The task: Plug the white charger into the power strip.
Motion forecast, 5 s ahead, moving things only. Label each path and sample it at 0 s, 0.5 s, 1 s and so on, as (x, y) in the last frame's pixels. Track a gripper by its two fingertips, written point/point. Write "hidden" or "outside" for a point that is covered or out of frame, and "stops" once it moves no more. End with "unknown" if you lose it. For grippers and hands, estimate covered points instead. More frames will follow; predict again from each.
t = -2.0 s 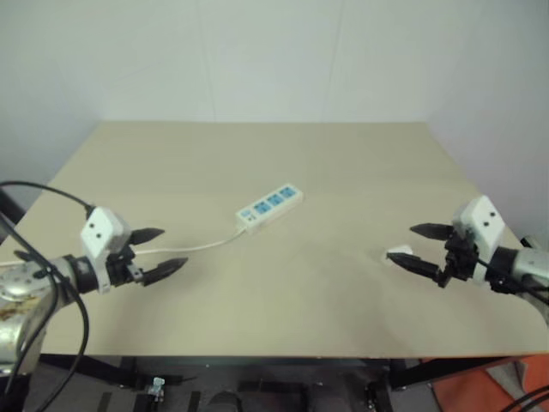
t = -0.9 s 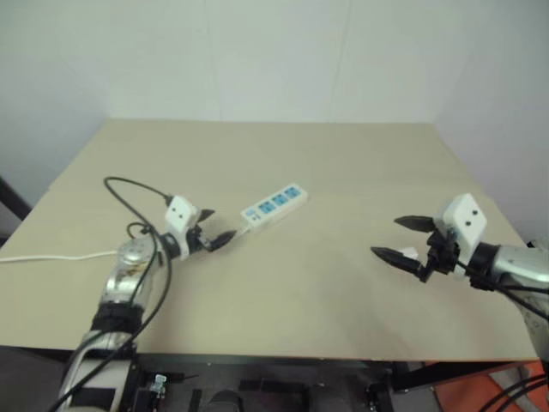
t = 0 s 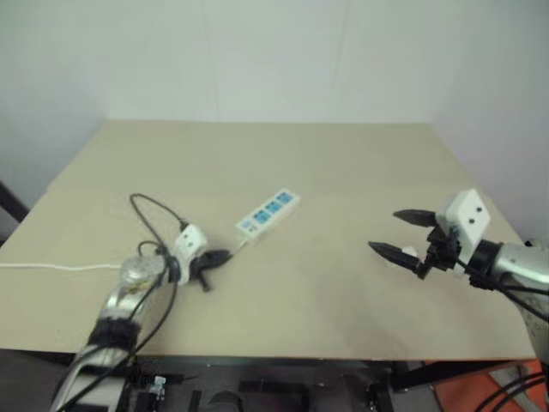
white power strip with blue sockets: (268, 215) (269, 230) (269, 239) (265, 238) (258, 236) (264, 236) (293, 270) (296, 274) (304, 274) (303, 273) (304, 279)
white charger: (404, 256) (404, 256) (404, 256) (402, 256) (401, 256) (407, 257) (407, 257) (408, 257) (408, 257) (406, 259) (360, 248)
left gripper: (229, 251)/(232, 255) (232, 235)/(246, 253) (240, 228)/(259, 254) (242, 234)/(261, 257) (242, 235)/(262, 257) (243, 236)/(261, 255) (264, 253)/(274, 287) (269, 261)/(278, 293) (276, 260)/(285, 292) (276, 260)/(285, 292) (277, 264)/(285, 297)
right gripper: (393, 214)/(368, 242) (387, 214)/(363, 243) (381, 212)/(358, 243) (376, 210)/(353, 241) (371, 207)/(348, 238) (371, 205)/(348, 236) (370, 203)/(347, 235) (383, 226)/(379, 266) (379, 235)/(397, 269) (394, 245)/(404, 276) (349, 234)/(353, 257)

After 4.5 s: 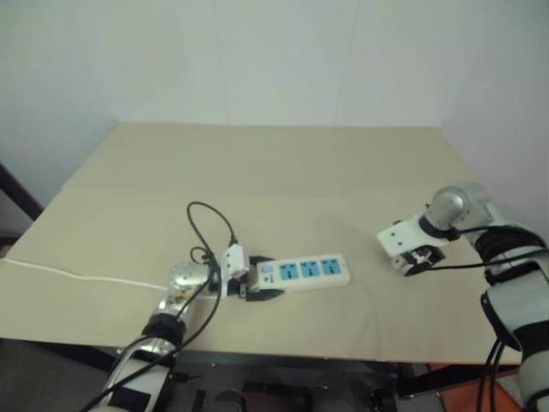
white power strip with blue sockets: (303, 273) (304, 279) (305, 285) (307, 291) stops
white charger: (406, 259) (360, 248) (314, 237) (290, 249) (286, 267) (289, 270) (291, 272) (296, 276) stops
left gripper: (276, 260)/(285, 292) (277, 264)/(285, 297) (278, 269)/(285, 302) (279, 273)/(285, 307) (280, 274)/(286, 309) (280, 274)/(286, 309) (280, 274)/(287, 309) (281, 275)/(288, 309) (280, 276)/(287, 311) (259, 266)/(265, 302) (232, 253)/(237, 291)
right gripper: (394, 245)/(404, 276) (349, 234)/(353, 257) (305, 223)/(303, 238) (281, 237)/(277, 250) (278, 255)/(273, 270) (280, 258)/(276, 273) (282, 261)/(279, 275) (289, 266)/(285, 282) (294, 269)/(287, 292) (314, 258)/(310, 288) (340, 245)/(337, 278)

